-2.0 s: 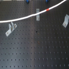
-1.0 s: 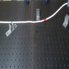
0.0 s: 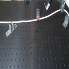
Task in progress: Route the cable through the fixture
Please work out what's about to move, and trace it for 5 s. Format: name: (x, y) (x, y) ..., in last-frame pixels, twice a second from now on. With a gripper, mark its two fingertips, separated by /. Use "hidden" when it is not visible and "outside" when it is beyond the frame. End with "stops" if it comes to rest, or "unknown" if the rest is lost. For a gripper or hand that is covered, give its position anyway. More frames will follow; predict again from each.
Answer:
white cable with red band: (37, 20) (36, 21) (36, 22) (35, 22) (34, 24) (35, 24) (35, 24) stops
robot gripper: (62, 12)/(62, 11) (64, 13)/(64, 11) (64, 14)/(64, 13) (65, 16)/(65, 14) (67, 17)/(66, 16) (65, 18)/(65, 16) (63, 18)/(63, 16) (64, 18)/(63, 17) (64, 19)/(63, 18) (63, 20)/(63, 19) (63, 21)/(63, 19)

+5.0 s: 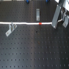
white cable with red band: (35, 24) (35, 24) (35, 24) (35, 24) (35, 24) (35, 24) (34, 24) (34, 23) (34, 23) (35, 23) (35, 23)
robot gripper: (63, 21)/(63, 19) (63, 21)/(62, 19) (62, 21)/(61, 20) (62, 21)/(62, 20) (61, 21)/(60, 20) (62, 21)/(62, 20) (64, 21)/(64, 19) (65, 20)/(64, 19) (65, 19)/(65, 18) (65, 19)/(64, 18) (64, 19)/(63, 17)

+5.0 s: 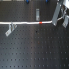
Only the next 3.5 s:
white cable with red band: (35, 23) (35, 23) (35, 23) (35, 22) (35, 22) (35, 21) (37, 20) (38, 19)
robot gripper: (64, 19)/(63, 17) (63, 19)/(63, 17) (63, 19)/(63, 17) (63, 19)/(63, 17) (62, 18)/(62, 17) (61, 17)/(61, 16) (59, 14)/(59, 13) (56, 13)/(56, 11)

